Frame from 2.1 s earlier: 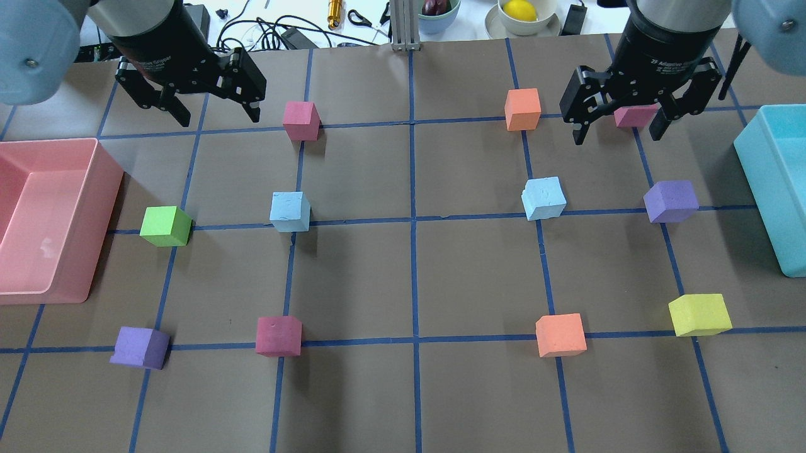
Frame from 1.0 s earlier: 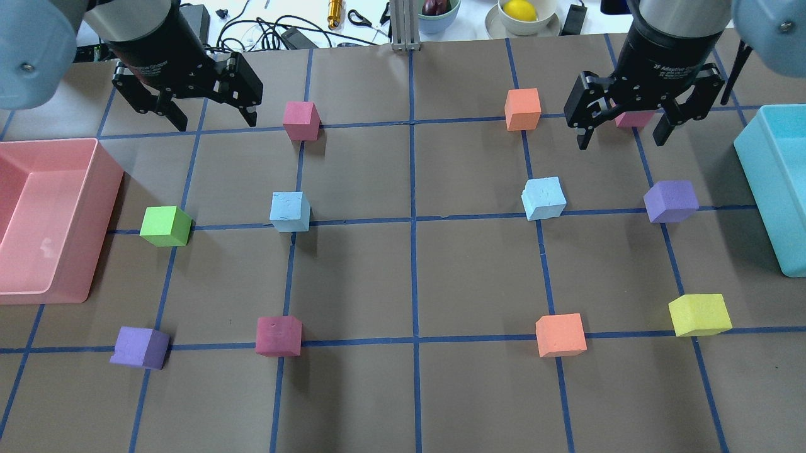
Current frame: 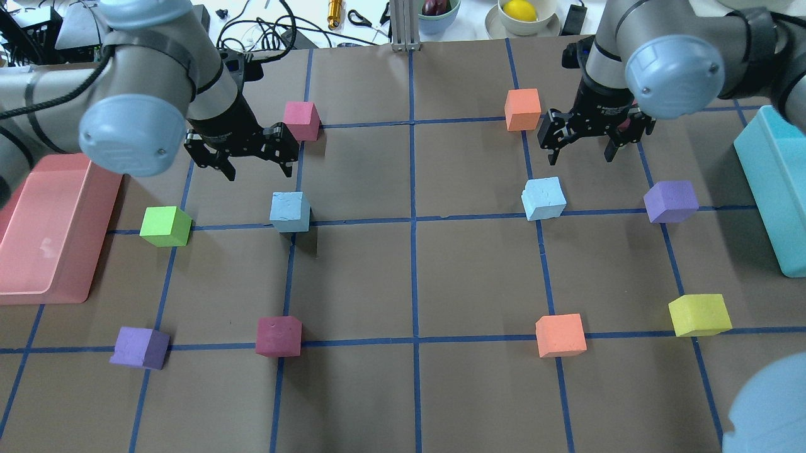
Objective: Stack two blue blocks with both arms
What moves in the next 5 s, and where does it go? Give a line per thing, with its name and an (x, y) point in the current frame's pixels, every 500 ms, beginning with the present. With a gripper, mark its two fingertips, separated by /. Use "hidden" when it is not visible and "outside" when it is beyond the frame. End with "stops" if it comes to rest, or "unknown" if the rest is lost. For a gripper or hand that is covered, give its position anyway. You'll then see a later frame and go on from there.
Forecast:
light blue block: (290, 211) (290, 211) (290, 211) (290, 211) (290, 211) (290, 211) (288, 207) (284, 200) (282, 199) (286, 204) (313, 209)
light blue block: (543, 198) (543, 198) (543, 198) (539, 195) (532, 191) (495, 193) (448, 210) (415, 233) stops
robot's left gripper: (236, 177)/(288, 173) (258, 194)/(304, 191) (265, 200)/(309, 197) (269, 211)/(311, 208) (271, 221)/(313, 219) (274, 214)/(313, 212) (279, 210)/(304, 209) (275, 199)/(302, 197) (269, 194)/(297, 193) (277, 204)/(307, 202) (314, 205)/(344, 203)
robot's right gripper: (555, 160)/(607, 158) (540, 190)/(585, 184) (527, 192)/(570, 187) (525, 198)/(566, 192) (531, 194)/(556, 190) (472, 189)/(498, 188) (423, 213)/(448, 216) (405, 230)/(431, 232) (398, 229)/(437, 233) (404, 198)/(451, 204) (488, 153)/(541, 153)

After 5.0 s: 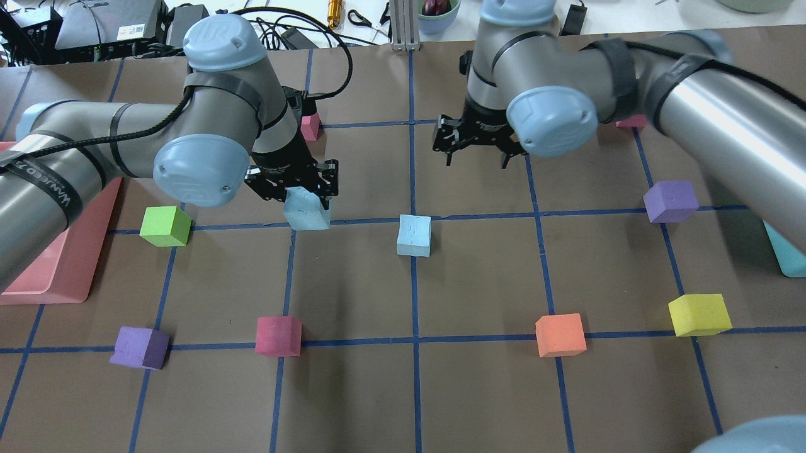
light blue block: (306, 209) (376, 208) (399, 213) (405, 218) (408, 223) stops
robot's left gripper: (309, 206)/(339, 204) (366, 206)/(397, 204) (389, 210)/(418, 209) (392, 215)/(421, 215) (396, 221)/(425, 221) (397, 225)/(426, 225) (398, 222)/(429, 222) (392, 215)/(438, 216) (355, 174)/(405, 174) (227, 134)/(284, 134) (182, 132)/(243, 131)
robot's right gripper: (479, 154)/(531, 155) (559, 143)/(620, 144) (579, 128)/(646, 131) (582, 128)/(652, 130) (574, 144)/(645, 144) stops

